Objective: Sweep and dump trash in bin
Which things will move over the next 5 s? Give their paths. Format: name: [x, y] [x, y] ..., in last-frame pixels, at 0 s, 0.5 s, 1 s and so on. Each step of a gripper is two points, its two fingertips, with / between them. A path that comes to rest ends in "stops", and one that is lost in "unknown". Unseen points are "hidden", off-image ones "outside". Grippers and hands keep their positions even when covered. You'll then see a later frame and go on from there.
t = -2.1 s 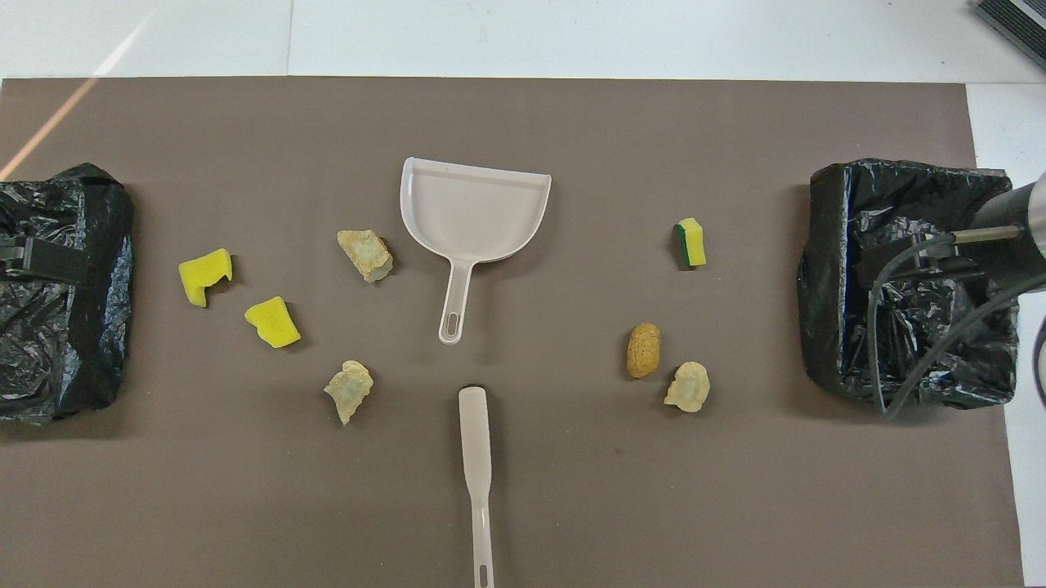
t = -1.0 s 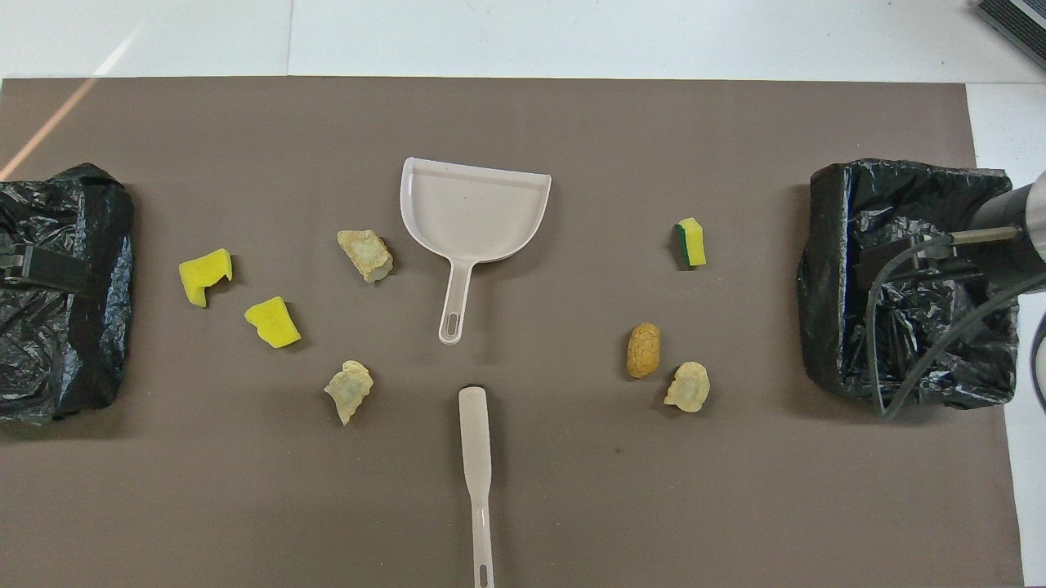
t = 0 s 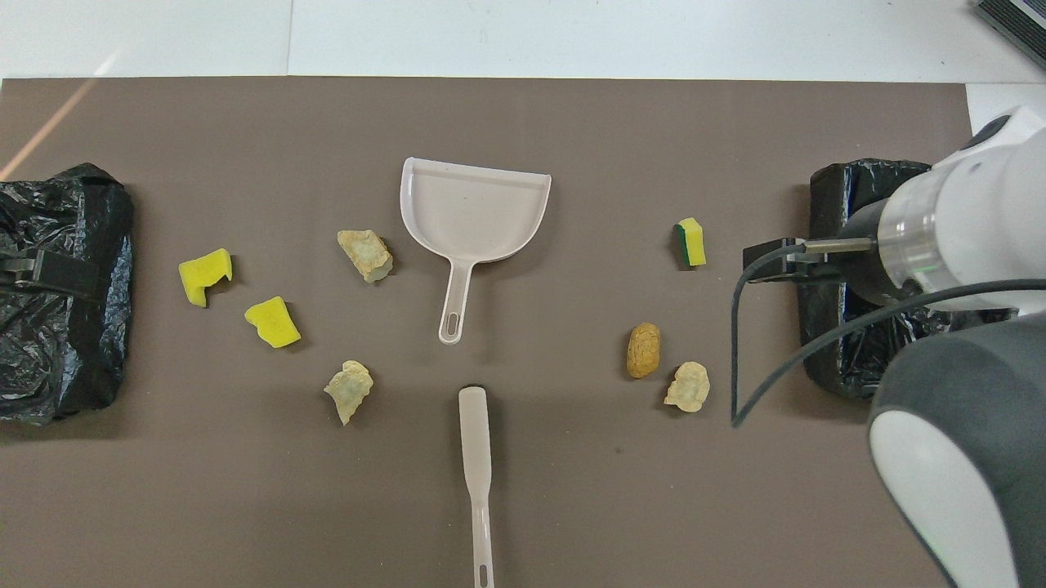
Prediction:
beige dustpan: [472, 224] [472, 224] [472, 224] [472, 224] [472, 224] [472, 224] [472, 224] [472, 224] [464, 222] [465, 204] [486, 199]
beige hand brush: [477, 480] [477, 480] [477, 480] [477, 480] [477, 480] [477, 480] [477, 480] [477, 480] [475, 480] [445, 474] [366, 408]
robot's left gripper: [97, 291]/[7, 289] [109, 297]/[20, 294] [207, 298]/[128, 288] [301, 359]/[229, 345] [393, 448]/[328, 427] [497, 514]/[434, 500] [512, 517]/[456, 508] [506, 516]/[467, 513] [484, 522]/[467, 521] [425, 501]/[407, 502] [353, 422]/[334, 424]
robot's right gripper: [756, 271]/[668, 266] [625, 240]/[547, 229] [590, 231]/[517, 219] [550, 241]/[479, 230] [507, 253]/[441, 247] [497, 259]/[434, 254] [483, 283]/[423, 282] [483, 291]/[435, 290] [473, 285]/[452, 285] [496, 260]/[474, 262] [559, 253]/[540, 265]

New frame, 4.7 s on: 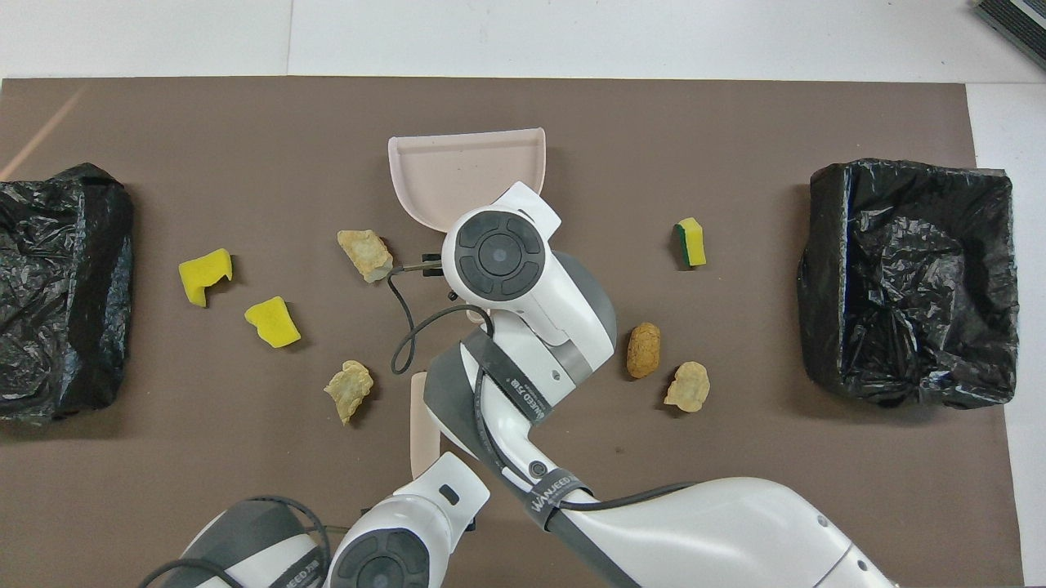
beige dustpan: [469, 194] [497, 202] [536, 227] [551, 247] [544, 258] [524, 267] [514, 271] stops
beige hand brush: [427, 470] [324, 364] [222, 303] [151, 283] [165, 286] [254, 292] [319, 297] [406, 311] [452, 318] [405, 336] [349, 393]
yellow L-shaped sponge piece: [204, 274] [204, 274] [204, 274] [204, 274] [216, 277] [296, 291] [360, 303] [447, 316] [499, 321] stops
yellow sponge chunk with green backing: [273, 322] [273, 322] [273, 322] [273, 322] [273, 322] [298, 335] [307, 346] hidden hidden hidden [315, 341]
tan bread chunk: [366, 255] [366, 255] [366, 255] [366, 255] [366, 255] [366, 255] [375, 256] [444, 267] [484, 273] [478, 271] [474, 271]
robot's left gripper: [399, 475]/[380, 476] [322, 377]/[303, 379] [227, 323]/[207, 322] [147, 310]/[127, 310] [191, 317]/[173, 315] [275, 318]/[258, 317] [351, 327]/[335, 327] [431, 346]/[415, 345] [485, 345]/[468, 347] [437, 345]/[421, 354] [377, 389]/[364, 404]
robot's right gripper: [532, 256]/[510, 261] [573, 252]/[557, 267] [621, 236]/[615, 257] [636, 231]/[637, 252] [615, 235]/[619, 255] [599, 238]/[602, 258] [593, 240]/[596, 260] [597, 245]/[600, 265] [596, 246]/[598, 266] [592, 249]/[593, 269] [588, 253]/[588, 273]

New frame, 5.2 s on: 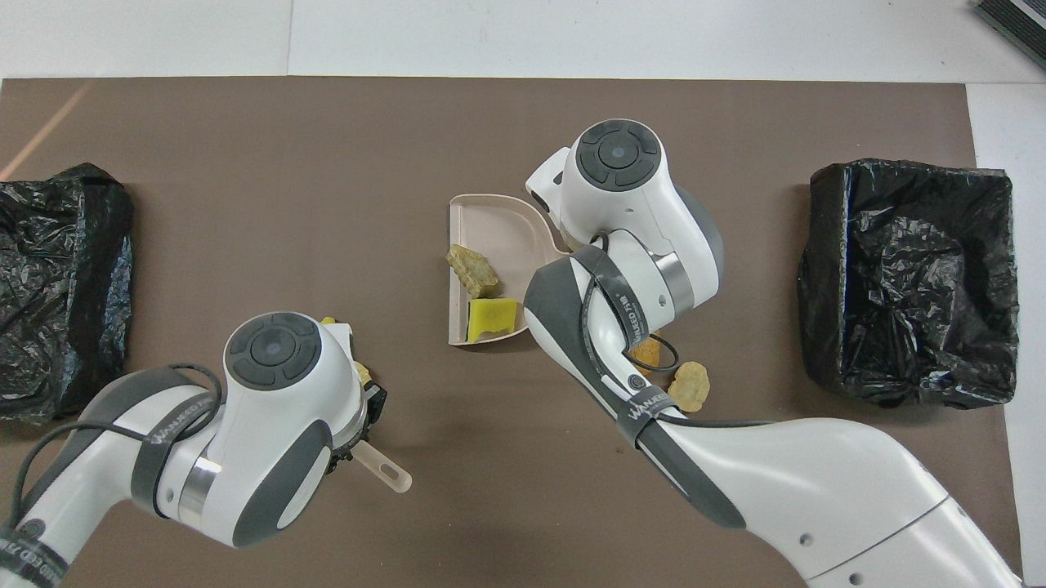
beige dustpan: [505, 269] [504, 269] [503, 269] [503, 269] [503, 269] [508, 268] [513, 264] [515, 261] [513, 258] [509, 258] [519, 247]
beige hand brush: [332, 426] [339, 432] [356, 394] [381, 345] [422, 337] [481, 330] [475, 333] [414, 299] [423, 295] [466, 321] [426, 313]
yellow L-shaped sponge piece: [490, 319] [489, 319] [489, 319] [489, 319] [489, 319] [511, 300] [510, 299] [502, 302] [501, 300] [511, 305] [509, 297]
yellow sponge chunk with green backing: [315, 341] [315, 341] [339, 311] [379, 254] [419, 235] [447, 227] [452, 225] [453, 225] [460, 224] [500, 225] [504, 214]
tan bread chunk: [472, 271] [471, 271] [471, 271] [471, 271] [471, 271] [518, 252] [528, 248] [523, 248] [522, 244] [530, 236] [536, 229]
pale pointed food scrap: [348, 390] [350, 387] [364, 352] [397, 299] [433, 281] [490, 261] [495, 258] [492, 260] [492, 258] [508, 268] [511, 259]
robot's left gripper: [361, 430]/[348, 445] [373, 438]/[360, 452] [393, 375]/[379, 386] [429, 357]/[414, 365] [472, 350]/[457, 355] [513, 348]/[497, 353] [483, 356]/[466, 360] [399, 308]/[382, 310] [439, 326]/[423, 326] [470, 348]/[453, 346] [410, 330]/[394, 331]

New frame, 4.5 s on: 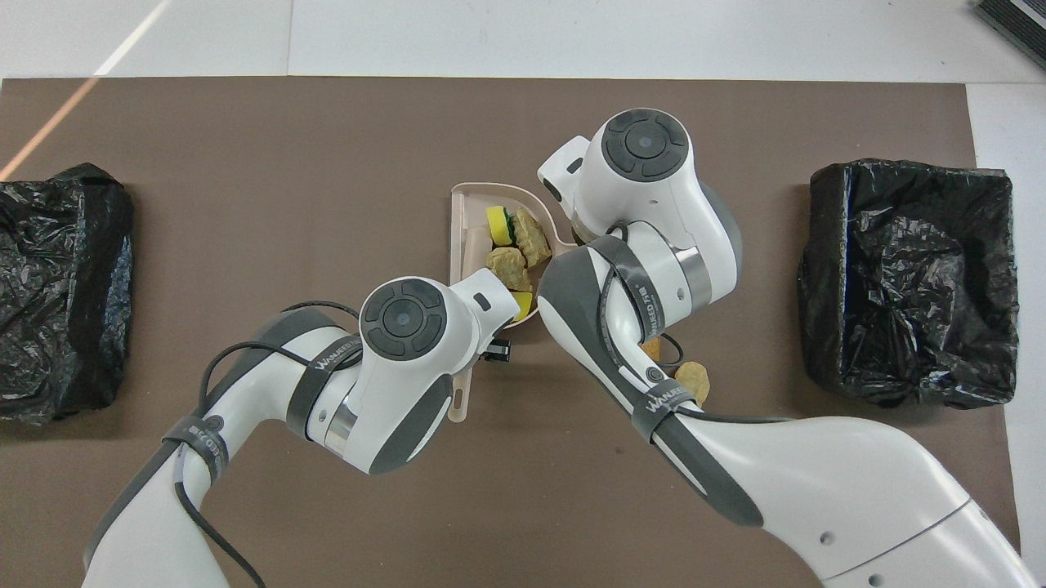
beige dustpan: [508, 258] [518, 247] [528, 237] [609, 224] [764, 223] [942, 257] [999, 286] [978, 289] [987, 286] [998, 282] [1009, 277]
beige hand brush: [467, 322] [428, 313] [388, 305] [409, 335] [453, 415] [471, 468] stops
yellow L-shaped sponge piece: [512, 305] [509, 298] [506, 290] [582, 281] [731, 283] [904, 314] [971, 344] [951, 349] [947, 342] stops
yellow sponge chunk with green backing: [500, 225] [504, 215] [507, 204] [585, 189] [735, 187] [908, 220] [959, 252] [928, 260] [895, 264] [891, 268] [888, 271]
tan bread chunk: [529, 237] [536, 229] [542, 221] [622, 207] [775, 209] [950, 241] [1006, 267] [975, 273] [941, 267] stops
pale pointed food scrap: [508, 268] [511, 259] [514, 251] [592, 239] [741, 239] [913, 271] [971, 300] [943, 307] [923, 304] stops
robot's left gripper: [471, 348]/[455, 347] [412, 330]/[396, 331] [393, 329]/[376, 332] [453, 398]/[436, 402] [487, 486]/[470, 490] [496, 487]/[460, 496] [468, 388]/[407, 402] [410, 305]/[348, 312] [326, 259]/[261, 258] [218, 266]/[145, 258] [157, 273]/[72, 269]
robot's right gripper: [591, 243]/[591, 263] [598, 239]/[597, 259] [623, 223]/[622, 244] [777, 208]/[778, 231] [983, 230]/[984, 252] outside outside outside outside outside outside

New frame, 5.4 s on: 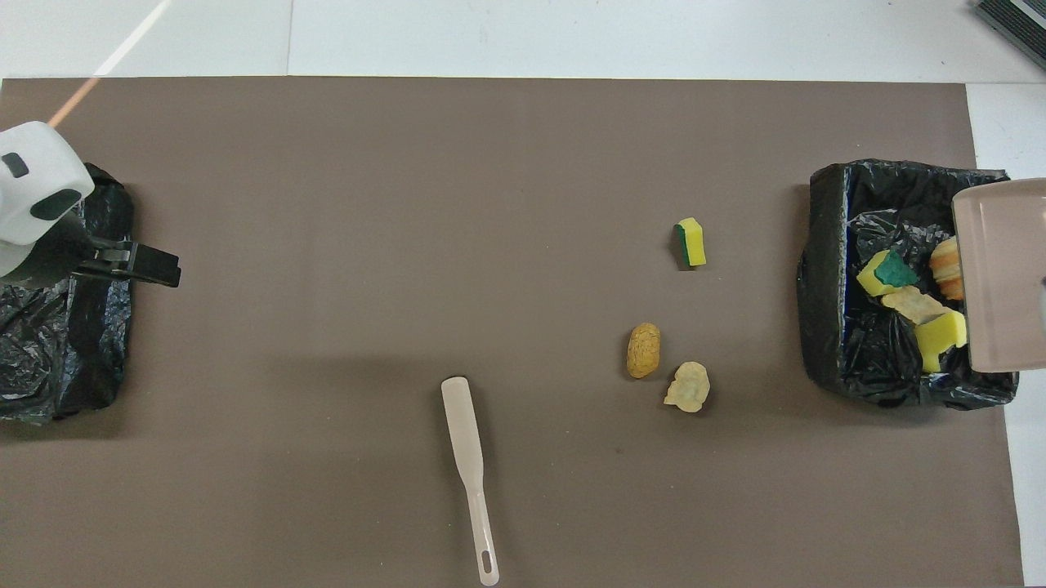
beige dustpan: [1017, 274] [826, 205] [737, 185] [584, 207] [493, 220] [469, 228] [460, 236] stops
robot's left gripper: [144, 284]/[55, 282] [141, 284]/[52, 282] [142, 284]/[53, 282] [141, 284]/[52, 281] [131, 284]/[41, 281] [129, 284]/[39, 281] [128, 284]/[39, 281] [126, 284]/[36, 281] [126, 284]/[36, 280] [126, 284]/[36, 280] [156, 271]/[70, 266]
robot's right gripper: [1024, 251]/[1006, 277] [856, 253]/[830, 266] [661, 242]/[636, 246] [536, 276]/[513, 275] [492, 287]/[470, 286] [480, 290]/[458, 290] [472, 302]/[451, 302] [477, 299]/[446, 301] [511, 270]/[456, 268] [564, 246]/[489, 242] [672, 253]/[590, 248]

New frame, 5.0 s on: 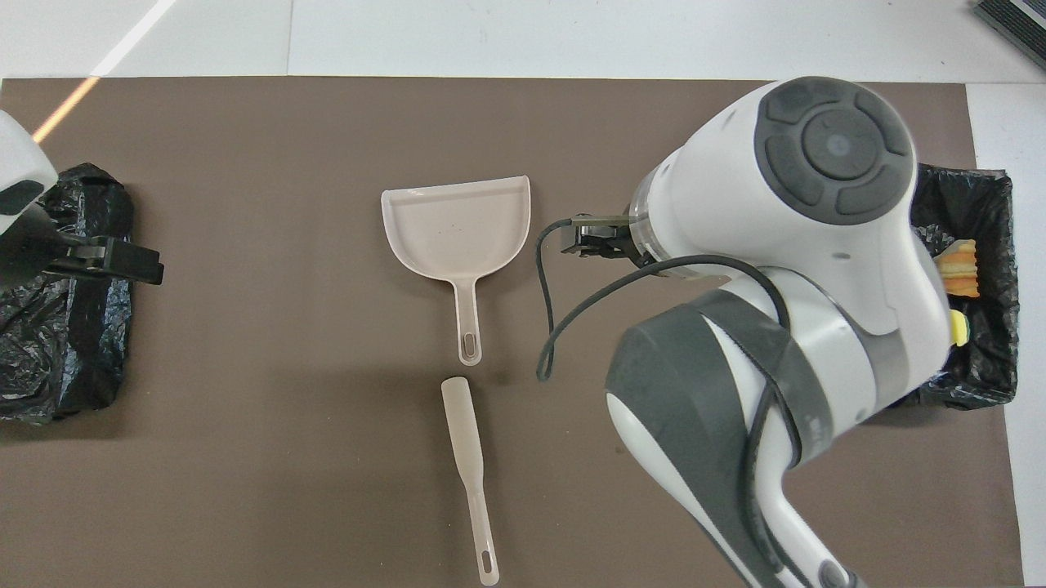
beige dustpan: [459, 240] [459, 240] [459, 240] [459, 240] [459, 240] [459, 240] [459, 240] [464, 240] [455, 221] [417, 183] [352, 161]
beige hand brush: [471, 474] [471, 474] [471, 474] [471, 474] [471, 474] [471, 474] [472, 474] [472, 474] [472, 474] [472, 475] [482, 446]
robot's left gripper: [157, 271]/[71, 265] [286, 245]/[212, 236] [404, 242]/[338, 238] [480, 288]/[419, 287] [490, 317]/[440, 317] [488, 319]/[445, 320] [489, 324]/[452, 326] [479, 330]/[458, 332] [463, 315]/[442, 315] [410, 277]/[389, 273] [316, 250]/[294, 243]
robot's right gripper: [672, 254]/[591, 249] [673, 303]/[591, 305] [607, 383]/[531, 395] [556, 431]/[485, 441] [531, 476]/[465, 487] [529, 481]/[464, 493] [541, 489]/[478, 500] [527, 496]/[464, 509] [529, 511]/[470, 525] [505, 527]/[477, 534] [495, 518]/[478, 522]

